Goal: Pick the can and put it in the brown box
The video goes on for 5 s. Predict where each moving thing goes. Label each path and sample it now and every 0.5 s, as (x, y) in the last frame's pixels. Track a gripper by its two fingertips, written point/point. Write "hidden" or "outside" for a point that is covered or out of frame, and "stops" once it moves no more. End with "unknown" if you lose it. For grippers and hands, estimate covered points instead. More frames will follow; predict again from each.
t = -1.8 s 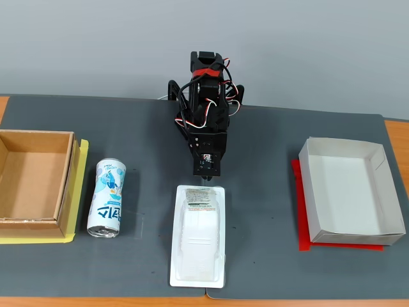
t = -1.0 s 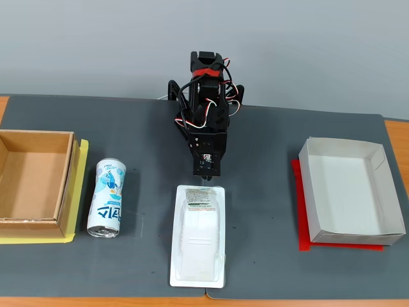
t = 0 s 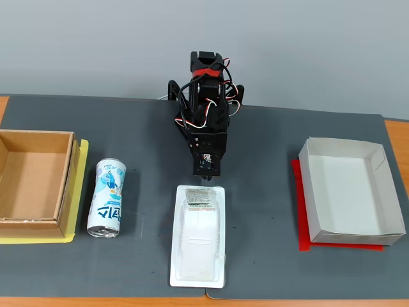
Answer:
gripper: (207, 181)/(207, 181) (219, 179)/(219, 179) (221, 171)/(221, 171) (168, 168)/(167, 168) (128, 180)/(128, 180) (117, 186)/(98, 182) (124, 192)/(94, 188) (128, 194)/(89, 191) (128, 202)/(89, 200) (120, 203)/(82, 199) (119, 202)/(81, 198)

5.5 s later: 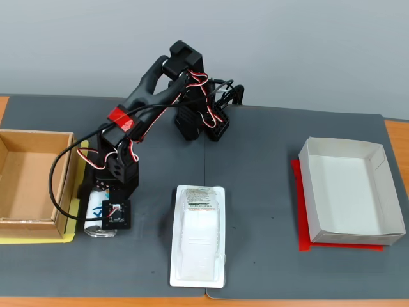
white and blue Milkis can: (104, 198) (105, 199) (106, 199) (87, 173) (64, 151) (38, 149) (18, 162) (6, 170) (4, 181) (26, 182) (28, 181)
gripper: (120, 203)/(91, 200) (120, 203)/(104, 201) (119, 202)/(104, 198) (114, 189)/(97, 183) (73, 150)/(55, 143) (47, 154)/(29, 147) (17, 164)/outside (12, 173)/outside (14, 175)/outside (20, 176)/outside (34, 162)/(34, 162)

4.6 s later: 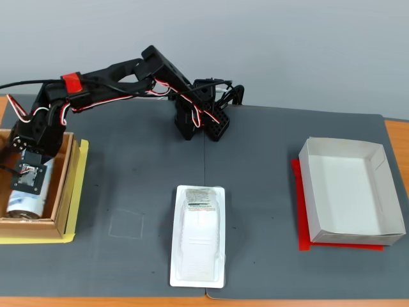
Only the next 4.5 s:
white and blue Milkis can: (32, 181) (27, 181) (22, 180) (32, 181) (41, 182) (40, 181) (38, 181) (35, 181) (30, 181) (26, 181)
gripper: (22, 175)/(5, 168) (40, 161)/(40, 161) (105, 167)/(105, 167) (168, 169)/(167, 169) (212, 186)/(211, 186) (215, 193)/(215, 193) (211, 181)/(211, 181) (212, 181)/(212, 181) (212, 181)/(212, 181) (217, 180)/(217, 180)

